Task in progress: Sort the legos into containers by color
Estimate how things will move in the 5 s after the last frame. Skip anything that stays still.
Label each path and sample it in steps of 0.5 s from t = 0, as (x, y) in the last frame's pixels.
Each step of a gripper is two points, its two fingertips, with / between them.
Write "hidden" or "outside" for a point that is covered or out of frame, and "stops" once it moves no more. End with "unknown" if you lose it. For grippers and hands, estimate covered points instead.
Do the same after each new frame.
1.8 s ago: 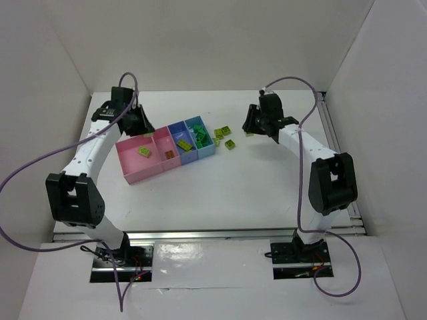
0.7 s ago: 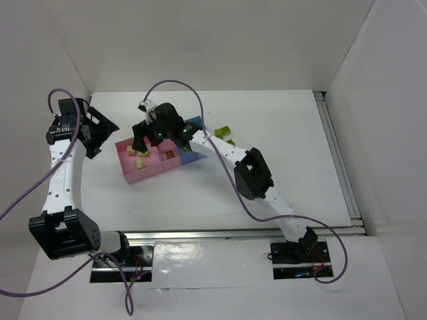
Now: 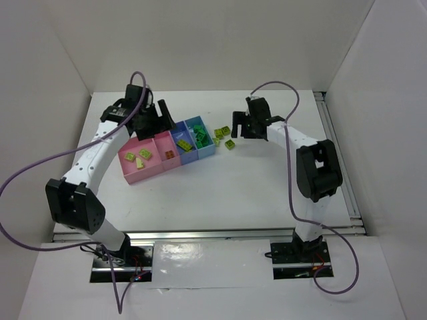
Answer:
lime green lego brick: (230, 144) (230, 144) hidden hidden (183, 144) stops
lime green lego brick: (225, 131) hidden hidden hidden hidden (225, 131) (225, 132) (225, 132) hidden hidden (252, 142)
lime green lego brick: (218, 133) (218, 133) (218, 133) hidden hidden (218, 133) (218, 134) (219, 134) (237, 141) (241, 146) (242, 147)
robot's left gripper: (153, 135)/(173, 128) (159, 139)/(177, 133) (158, 139)/(177, 133) (137, 139)/(156, 129) (131, 139)/(149, 129) (131, 141)/(149, 130) (134, 142)/(152, 131) (138, 143)/(155, 133) (145, 141)/(162, 132) (148, 141)/(166, 133) (156, 139)/(174, 132)
robot's right gripper: (232, 135)/(250, 136) (226, 148)/(241, 145) (229, 144)/(236, 143) (200, 131)/(208, 130) (176, 136)/(191, 132) (219, 122)/(235, 123) (215, 129)/(234, 131) (217, 130)/(232, 131) (237, 136)/(250, 138) (241, 145)/(259, 147) (247, 139)/(265, 144)

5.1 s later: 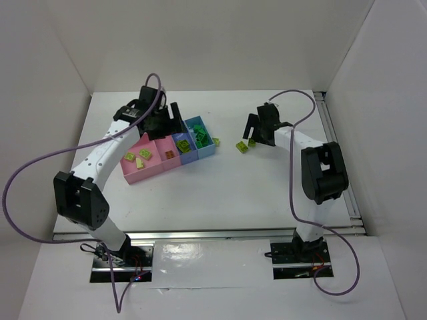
lime green lego brick: (252, 142) (253, 144) hidden hidden (181, 135) (177, 136) stops
lime green lego brick: (242, 147) (242, 147) (242, 147) (242, 147) (242, 147) (242, 147) (241, 146) (233, 139) hidden (183, 135) (183, 135)
robot's left gripper: (165, 136)/(184, 131) (188, 140)/(208, 138) (153, 132)/(174, 125) (124, 136)/(143, 125) (124, 140)/(142, 129) (132, 141)/(151, 131) (135, 141)/(154, 132) (137, 142)/(156, 133) (133, 140)/(151, 130) (127, 142)/(145, 131) (128, 143)/(145, 132)
robot's right gripper: (246, 137)/(264, 141) (251, 141)/(257, 143) (226, 124)/(233, 125) (177, 121)/(184, 119) (191, 131)/(203, 128) (239, 136)/(258, 135) (233, 147)/(248, 145) (232, 140)/(239, 140) (183, 119)/(190, 118) (186, 132)/(200, 129) (225, 127)/(225, 127)

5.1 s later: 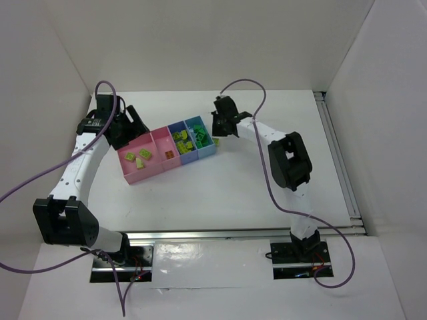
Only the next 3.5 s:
pale green lego brick: (139, 163) (128, 165) stops
pale green lego brick: (129, 157) (121, 158) stops
lime green lego brick: (189, 145) (178, 149) (178, 149) (178, 149) (178, 149) (178, 149) hidden (178, 149)
lime green lego brick: (177, 136) (167, 139) (167, 139) (167, 139) (167, 139) hidden hidden (167, 139)
lime green lego brick: (183, 135) (174, 138) (174, 138) (174, 138) (174, 138) hidden hidden (174, 138)
pale green lego brick: (216, 141) (215, 141) (215, 142) (216, 143) hidden hidden (139, 161) (137, 165)
pink and blue compartment tray: (165, 150) (155, 153) stops
robot's left gripper: (128, 143)/(146, 132) (128, 143)/(146, 132) (129, 143)/(147, 132) (129, 142)/(147, 132) (114, 143)/(131, 130) (103, 146)/(118, 128) (103, 144)/(118, 127) (122, 152)/(137, 138)
robot's right gripper: (214, 134)/(214, 134) (199, 132)/(211, 131) (209, 139)/(223, 139) (213, 142)/(220, 142) (177, 133)/(184, 131) (134, 145)/(140, 140) (138, 152)/(153, 142) (222, 104)/(243, 107)

